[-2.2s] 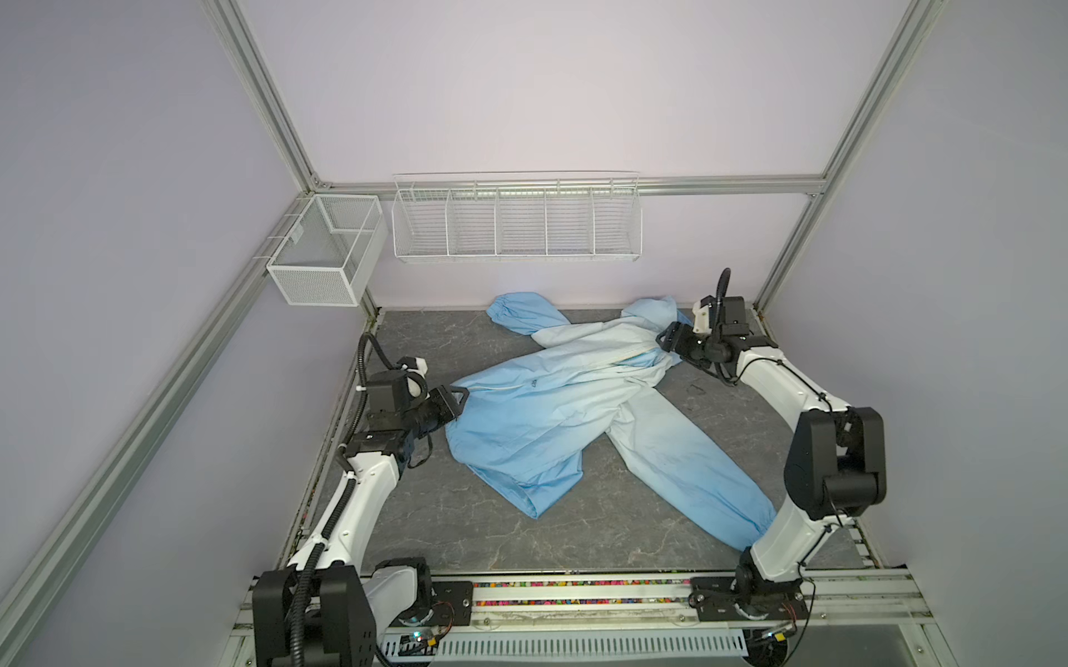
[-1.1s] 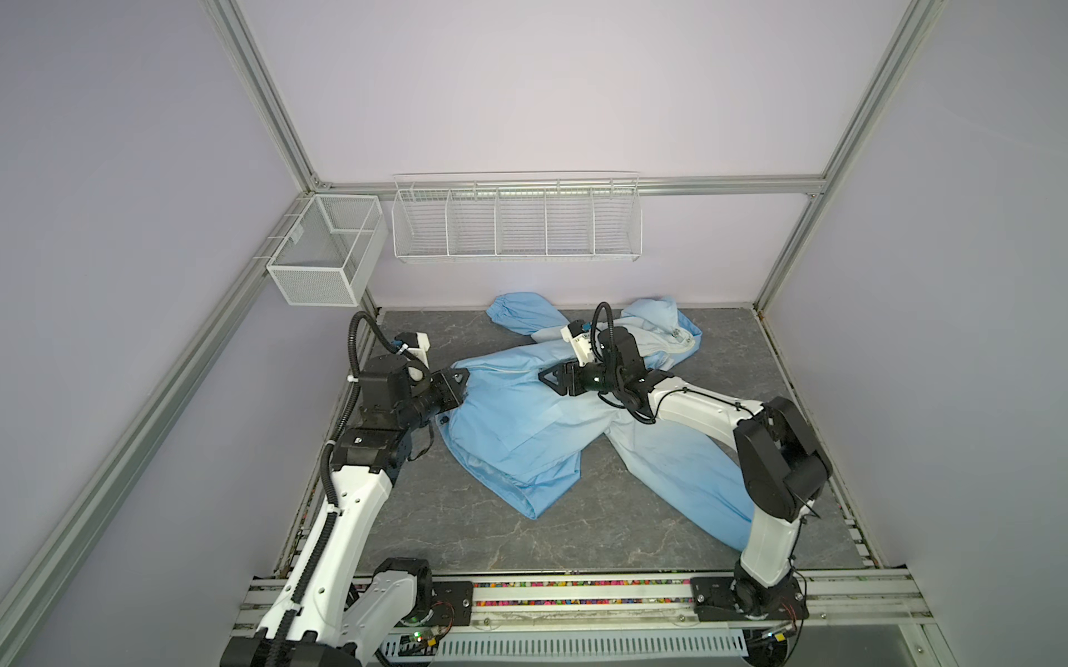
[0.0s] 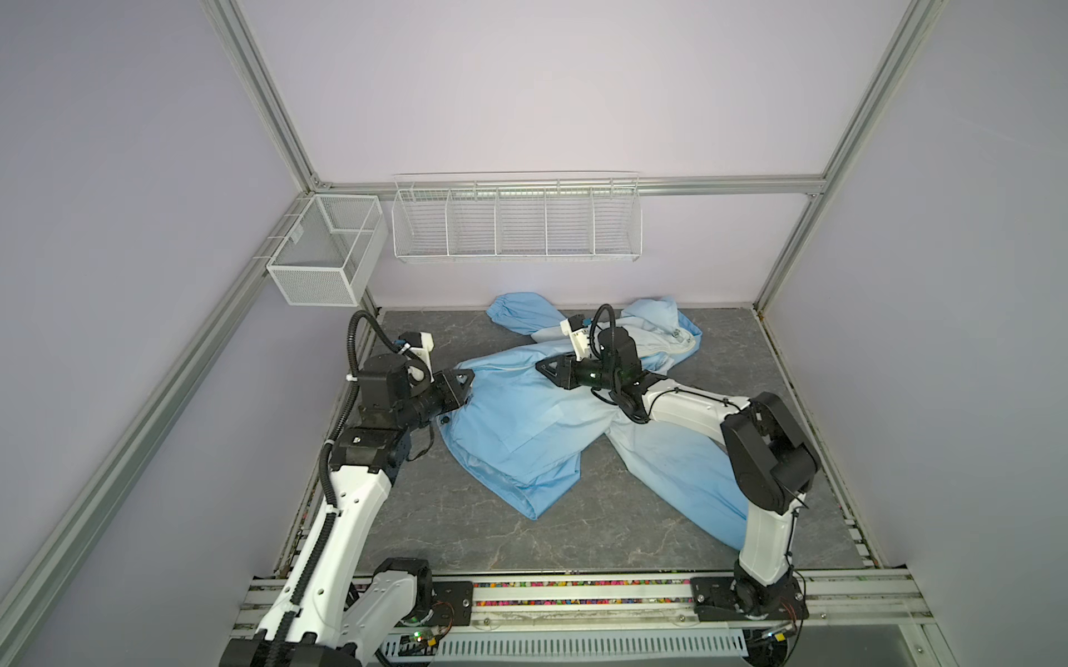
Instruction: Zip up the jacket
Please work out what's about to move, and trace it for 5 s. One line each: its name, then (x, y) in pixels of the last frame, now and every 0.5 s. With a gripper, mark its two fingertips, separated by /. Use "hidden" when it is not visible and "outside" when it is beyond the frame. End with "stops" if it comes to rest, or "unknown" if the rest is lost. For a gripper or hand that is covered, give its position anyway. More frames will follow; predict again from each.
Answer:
blue and white jacket: (591, 409) (591, 409) (589, 409) (587, 409) (584, 408) (582, 402) (534, 400) (506, 410) (508, 416) stops
left gripper: (474, 372)/(474, 377) (474, 372)/(474, 377) (465, 370)/(465, 375) (456, 374)/(456, 379) (451, 374)/(451, 379) (439, 355)/(440, 360) (403, 295)/(406, 300) (391, 291)/(394, 296) (393, 317)/(397, 322) (392, 342)/(396, 347) (392, 348)/(395, 353)
right gripper: (534, 364)/(537, 369) (537, 362)/(539, 367) (554, 362)/(556, 367) (590, 357)/(592, 362) (632, 343)/(632, 348) (646, 326)/(646, 331) (677, 310)/(678, 316) (646, 344)/(651, 351) (602, 377)/(609, 384) (581, 395)/(588, 402) (577, 413)/(584, 419)

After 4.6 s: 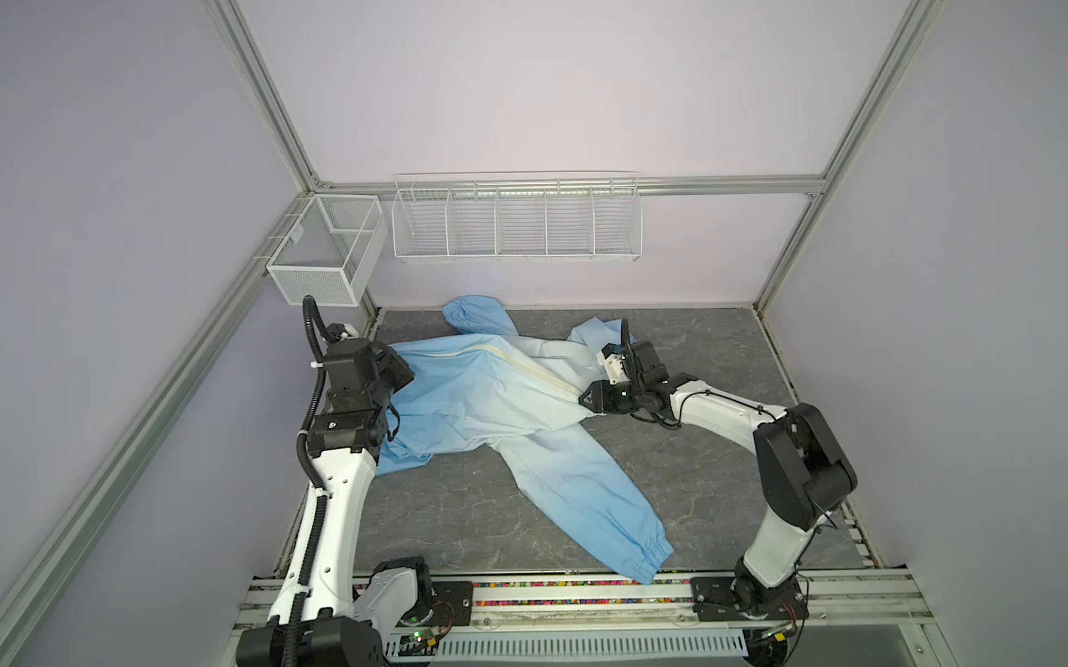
left gripper: (392, 347)/(395, 352) (392, 349)/(395, 354) (392, 350)/(395, 355) (392, 352)/(395, 357) (392, 352)/(395, 357) (392, 354)/(395, 359) (392, 354)/(395, 359) (391, 352)/(394, 357) (384, 342)/(388, 347) (376, 329)/(379, 334) (375, 328)/(378, 333)
right gripper: (577, 399)/(584, 405) (577, 415)/(584, 422) (577, 407)/(584, 413) (577, 399)/(584, 404) (581, 398)/(586, 403) (584, 397)/(587, 402) (585, 397)/(588, 402) (589, 394)/(592, 399) (606, 381)/(609, 386) (633, 358)/(634, 363) (646, 341)/(647, 346)

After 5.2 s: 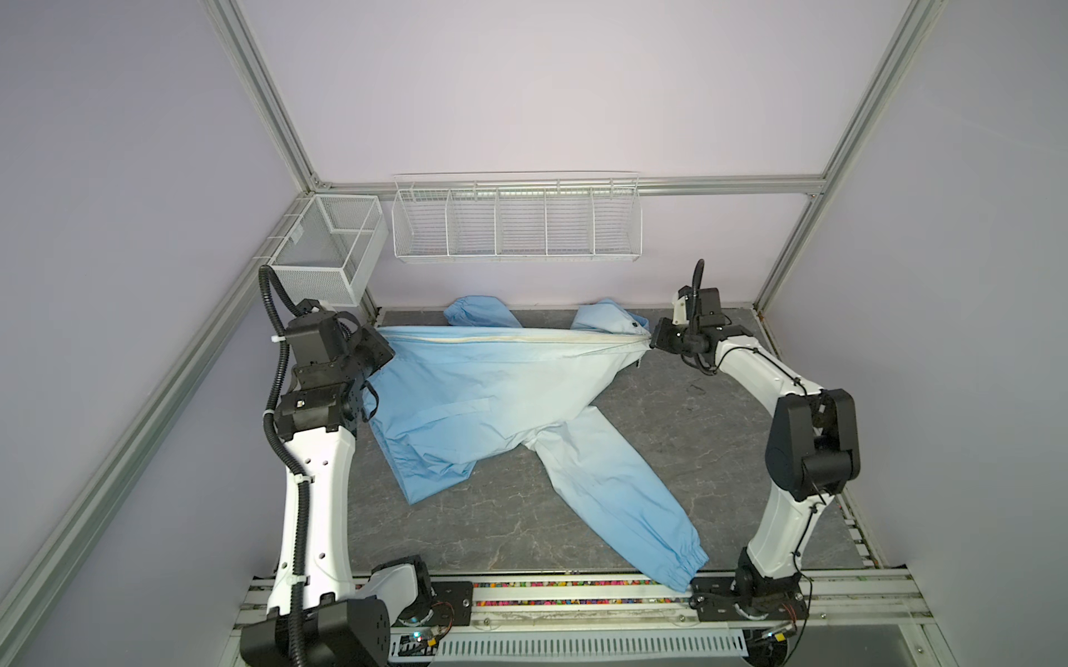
blue and white jacket: (526, 414) (547, 367) (566, 358) (579, 411) stops
left gripper: (376, 327)/(379, 332) (379, 293)/(383, 298) (392, 305)/(395, 310) (411, 384)/(415, 392) (391, 370)/(404, 390) (384, 367)/(405, 398) (395, 407)/(421, 408) (395, 401)/(419, 398) (408, 401)/(434, 399) (410, 394)/(438, 391) (407, 385)/(437, 382)
right gripper: (651, 335)/(651, 340) (692, 279)/(692, 284) (715, 276)/(715, 281) (710, 355)/(711, 363) (742, 340)/(735, 358) (772, 325)/(757, 350) (726, 387)/(742, 392) (704, 404)/(725, 406) (698, 402)/(721, 404) stops

